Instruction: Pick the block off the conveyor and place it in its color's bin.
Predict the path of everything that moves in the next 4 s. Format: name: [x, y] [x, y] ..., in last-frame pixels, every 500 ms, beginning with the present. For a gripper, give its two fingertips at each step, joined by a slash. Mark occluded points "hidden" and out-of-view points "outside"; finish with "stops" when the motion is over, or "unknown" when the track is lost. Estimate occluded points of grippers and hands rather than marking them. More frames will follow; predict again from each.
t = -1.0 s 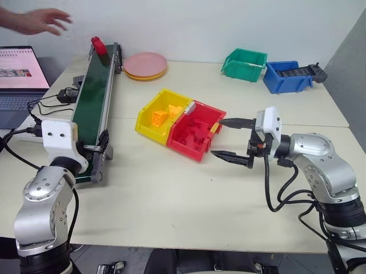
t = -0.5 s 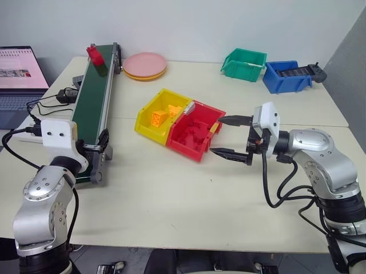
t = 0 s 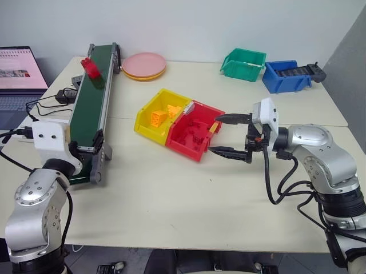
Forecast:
red toy block: [91, 68] [86, 83] [82, 99] [76, 120] [84, 129] [114, 119] [156, 118] [177, 124] [186, 128]
left gripper: [63, 127]/[102, 130] [59, 126]/[98, 128] [55, 129]/[93, 133] [53, 134]/[87, 137] [72, 130]/[99, 135] [106, 117]/[130, 123] [151, 113]/[171, 124] [175, 117]/[191, 130] [185, 116]/[201, 135]
right gripper: [214, 118]/[208, 148] [210, 116]/[205, 147] [211, 115]/[206, 148] [212, 116]/[207, 149] [214, 117]/[209, 150] [219, 119]/[213, 153] [228, 124]/[221, 156] [240, 127]/[229, 157] [245, 129]/[232, 158]

